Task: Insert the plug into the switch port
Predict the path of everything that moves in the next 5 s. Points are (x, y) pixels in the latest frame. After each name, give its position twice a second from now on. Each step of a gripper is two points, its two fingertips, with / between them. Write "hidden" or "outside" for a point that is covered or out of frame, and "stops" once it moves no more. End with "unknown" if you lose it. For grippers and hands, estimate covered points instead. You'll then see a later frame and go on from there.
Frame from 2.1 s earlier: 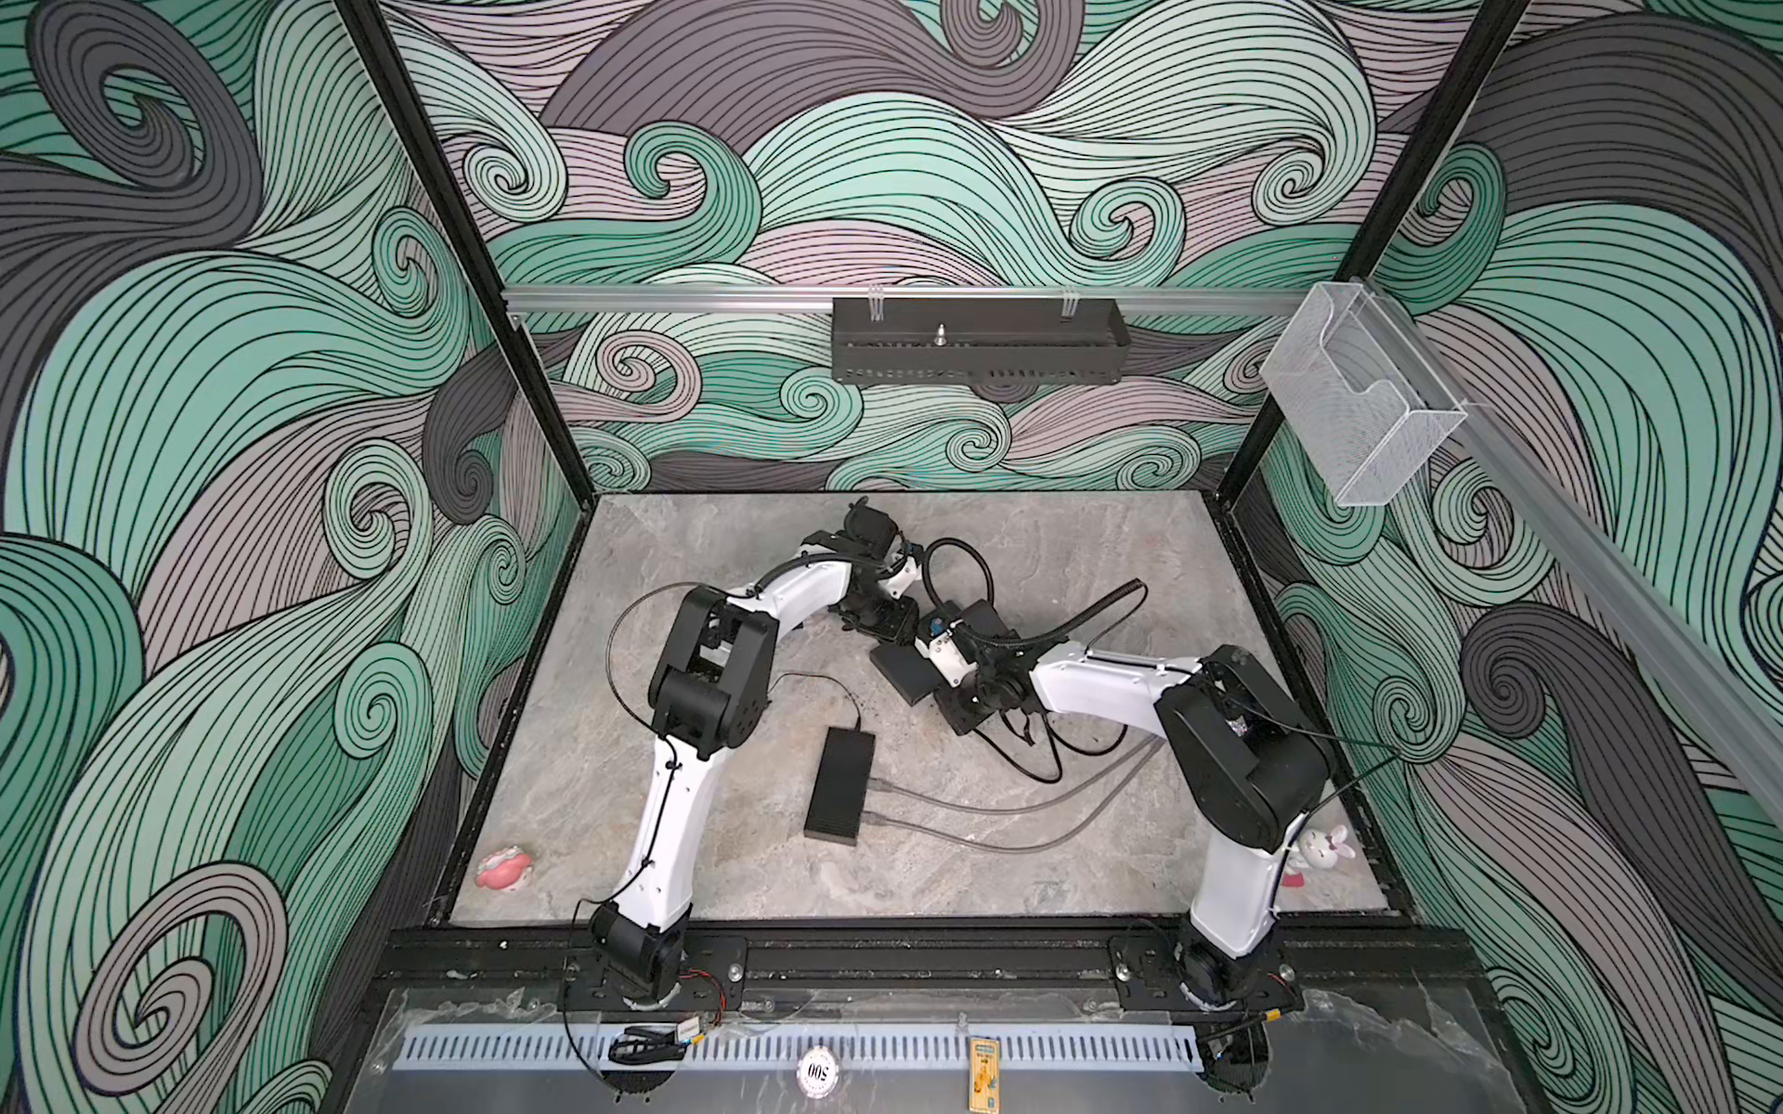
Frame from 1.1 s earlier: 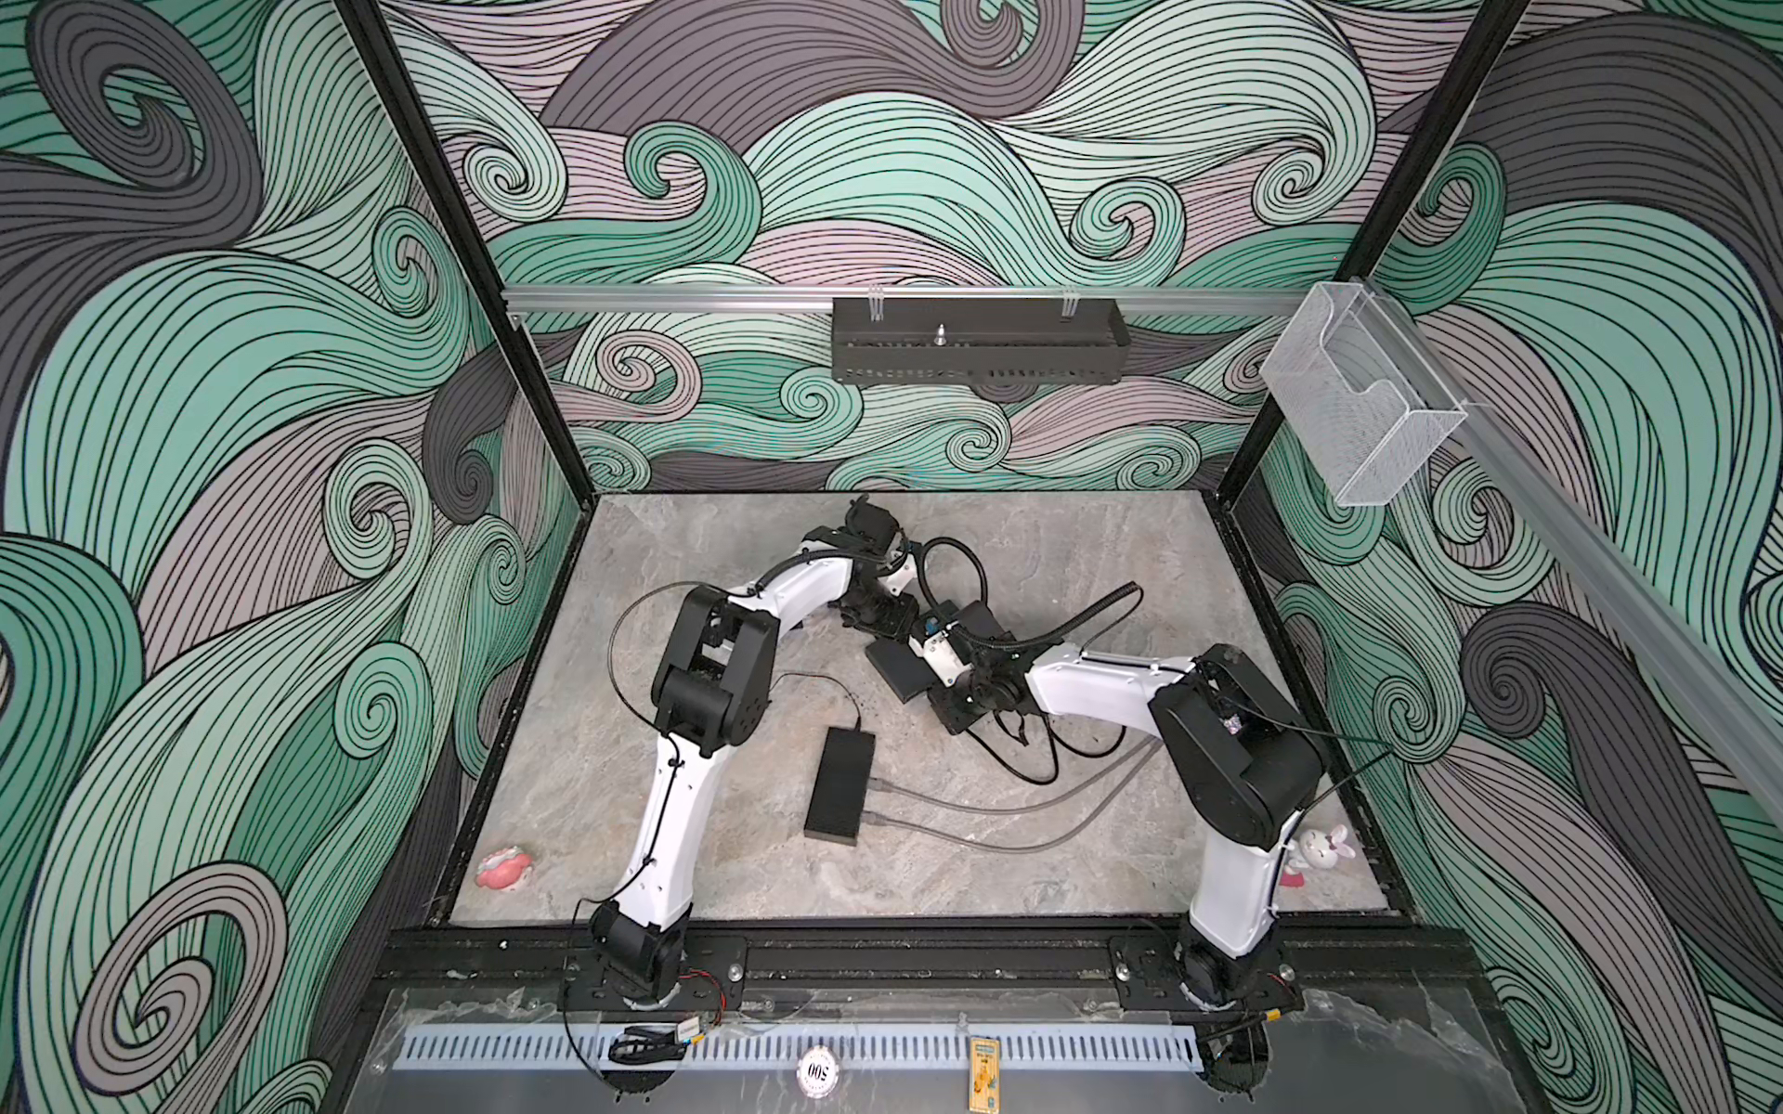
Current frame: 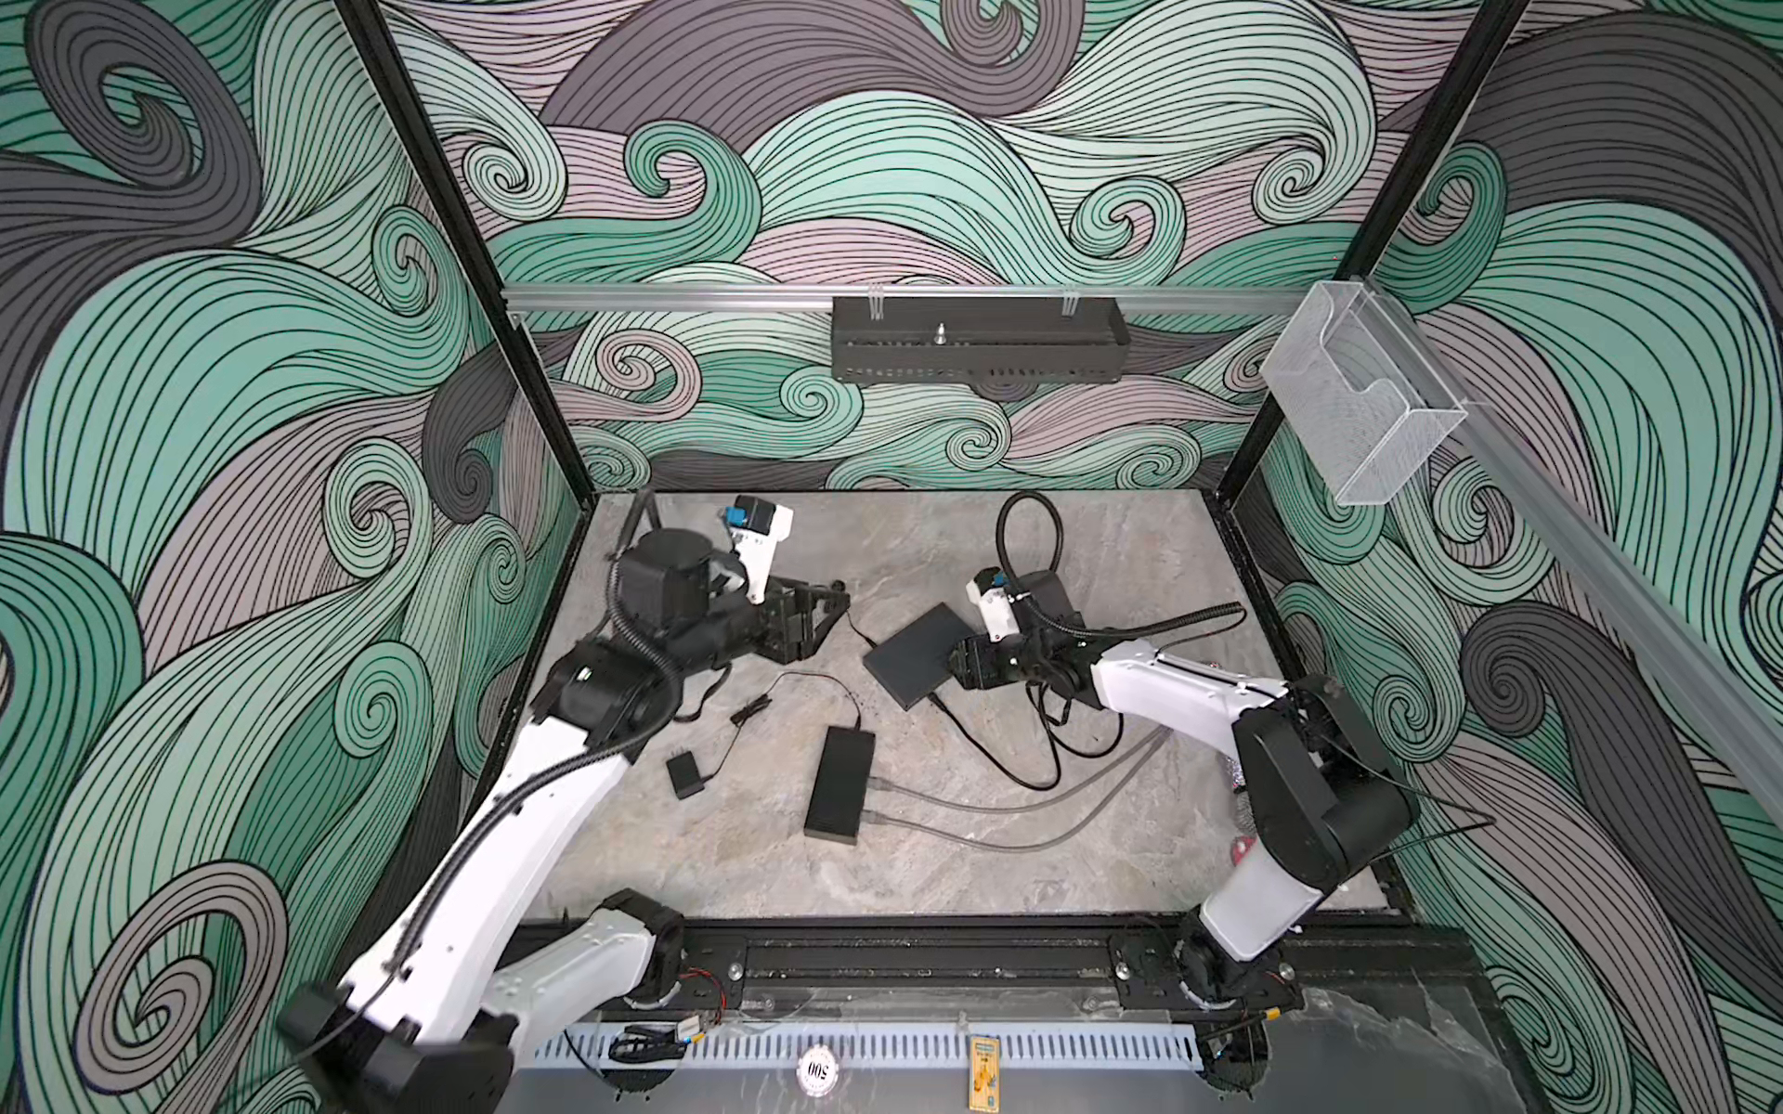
flat dark grey network switch: (917, 654) (914, 654) (888, 626) stops
black cable with plug: (1034, 732) (1034, 730) (1023, 693) (1030, 693) (1027, 682) (1022, 641) (1021, 651) stops
robot's left gripper: (807, 588)/(845, 598) (762, 732)/(796, 751) (768, 749)/(801, 766) (768, 749)/(800, 767) (769, 749)/(801, 766) (770, 748)/(801, 765) (771, 749)/(802, 765) (794, 717)/(843, 715) (825, 626)/(855, 615) stops
robot's right gripper: (943, 663)/(978, 655) (927, 653)/(957, 671) (901, 610)/(929, 627) (1026, 622)/(1088, 639) (1083, 695)/(1122, 704) (1087, 599)/(1089, 599) (1046, 620)/(1074, 619) (976, 689)/(990, 682) (929, 675)/(940, 661) stops

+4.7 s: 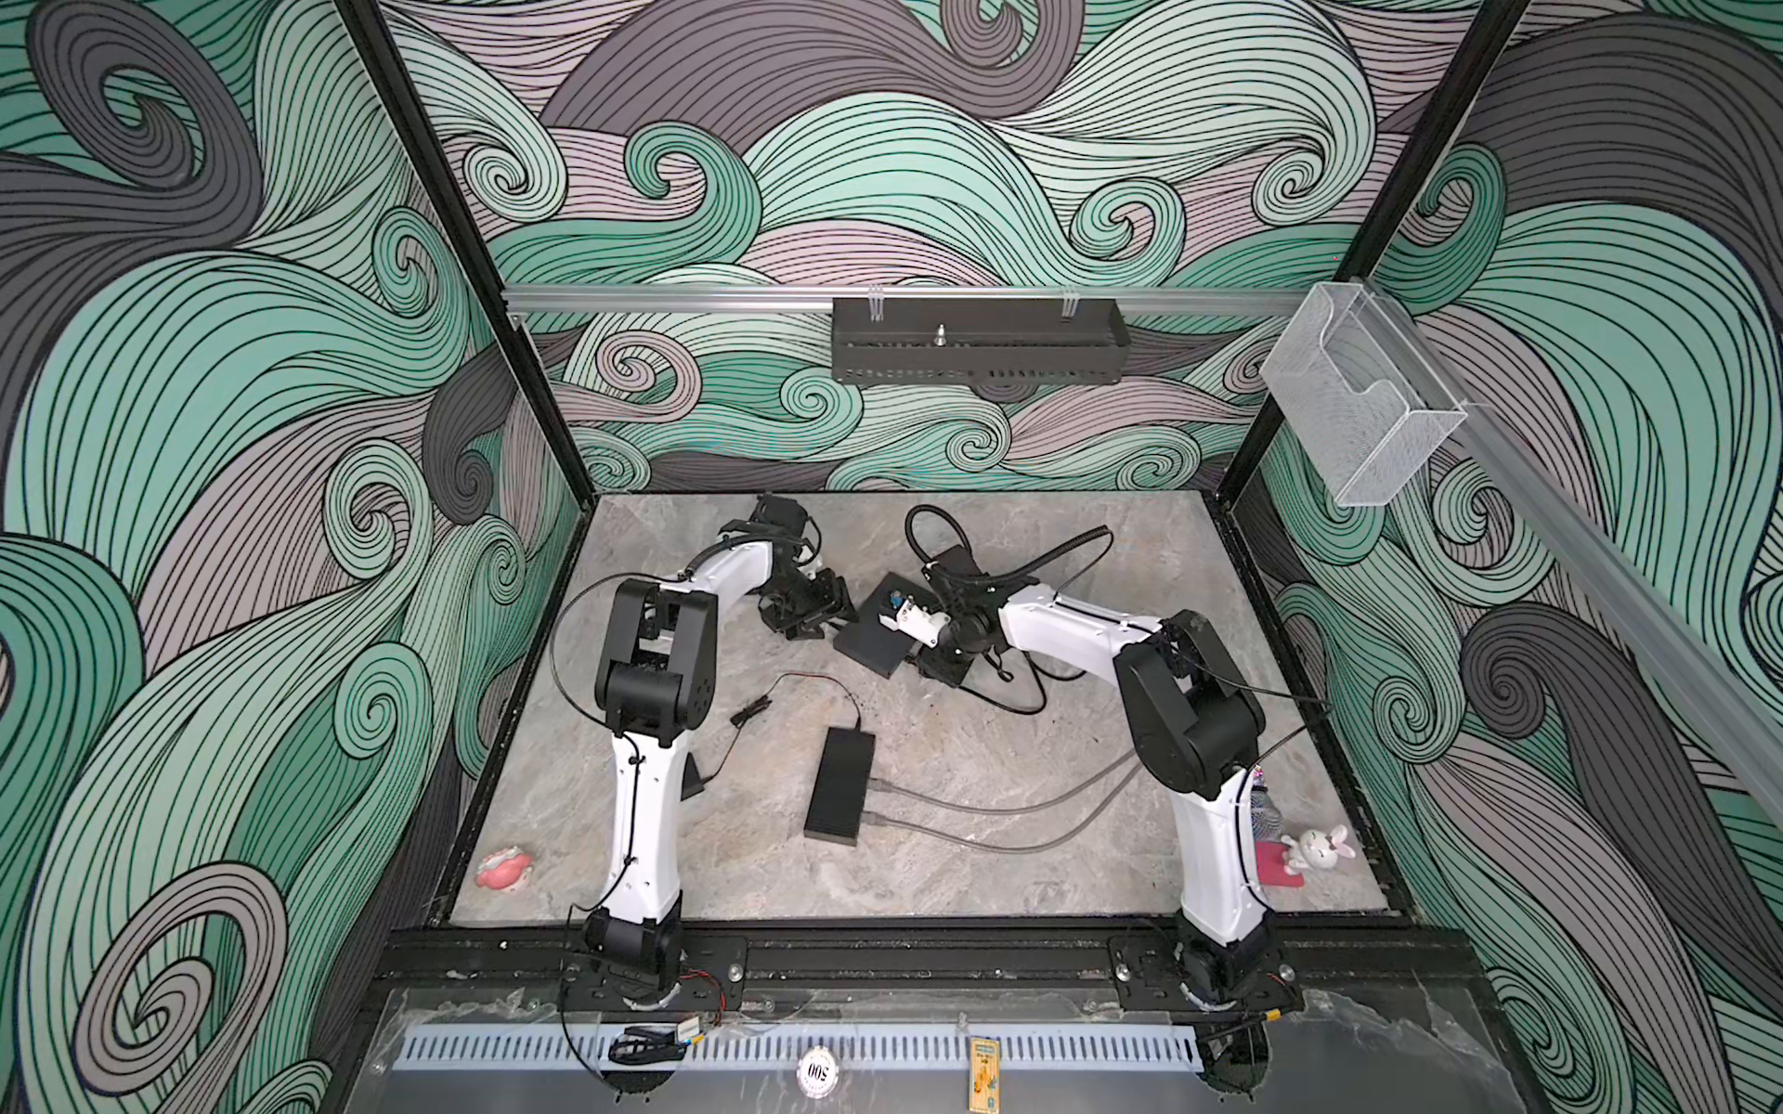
robot's left gripper: (825, 634)/(858, 618) (834, 631)/(865, 613) (839, 632)/(866, 615) (840, 633)/(867, 617) (838, 630)/(866, 615) (839, 630)/(866, 615) (845, 602)/(877, 588) (817, 597)/(853, 580) (756, 623)/(810, 612) (692, 653)/(759, 647) (720, 710)/(771, 689)
robot's right gripper: (924, 672)/(934, 655) (922, 669)/(926, 659) (913, 663)/(915, 658) (912, 662)/(914, 658) (907, 663)/(909, 659) (903, 665)/(907, 656) (902, 673)/(912, 656) (944, 688)/(959, 669) (1010, 664)/(1070, 632) (1112, 677)/(1193, 674) (1081, 720)/(1141, 712)

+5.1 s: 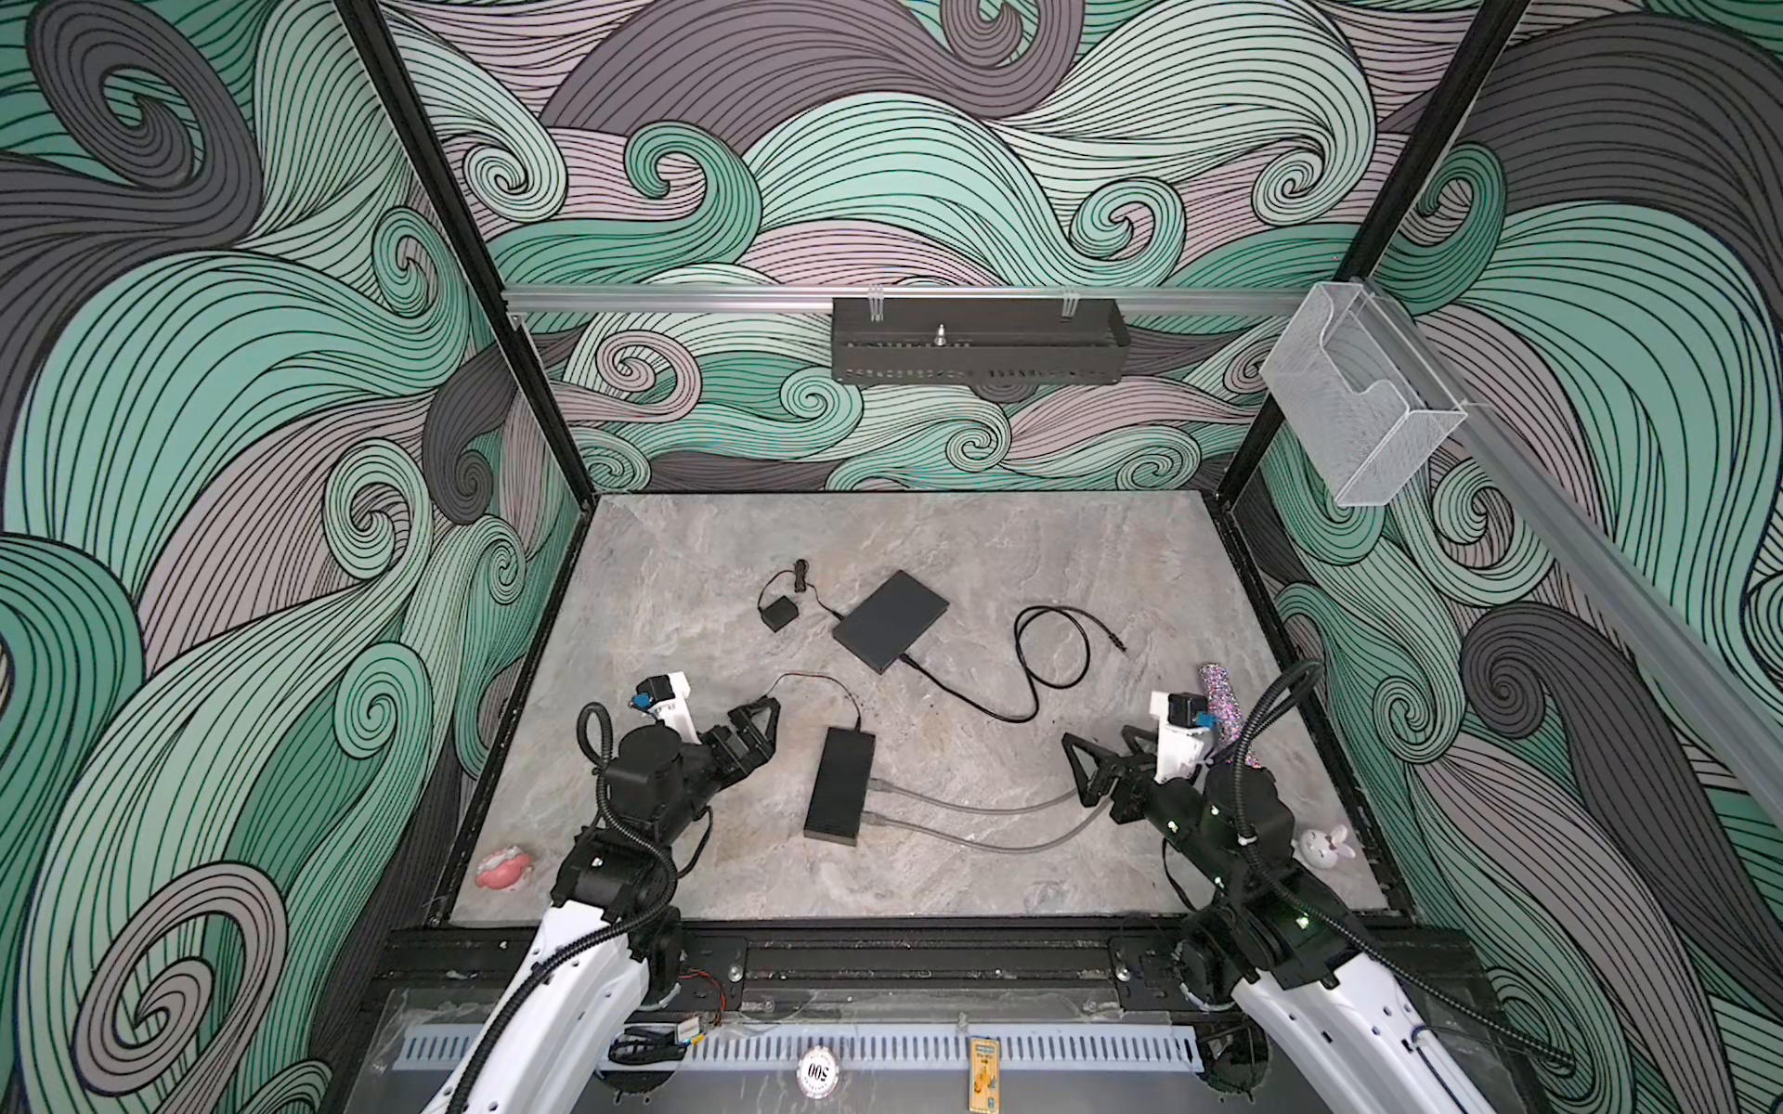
narrow black switch box: (839, 783) (839, 783) (839, 783) (839, 751) (838, 736) (837, 726) stops
pair of grey ethernet cables: (1020, 799) (1020, 799) (1020, 799) (1017, 779) (1015, 770) stops
robot's left gripper: (730, 730)/(775, 703) (766, 835)/(801, 778) (807, 885)/(854, 824) (832, 820)/(880, 769) (822, 778)/(867, 730) (728, 711)/(791, 694) (679, 666)/(754, 659) (660, 656)/(735, 651) (631, 668)/(704, 653) (615, 671)/(687, 651) (622, 642)/(683, 625)
robot's right gripper: (1065, 738)/(1121, 731) (1053, 788)/(1098, 821) (1048, 813)/(1099, 864) (995, 780)/(1039, 828) (973, 774)/(1020, 816) (1098, 724)/(1170, 748) (1080, 704)/(1152, 680) (1093, 671)/(1168, 651) (1083, 673)/(1154, 655) (1089, 663)/(1160, 654) (1104, 631)/(1174, 631)

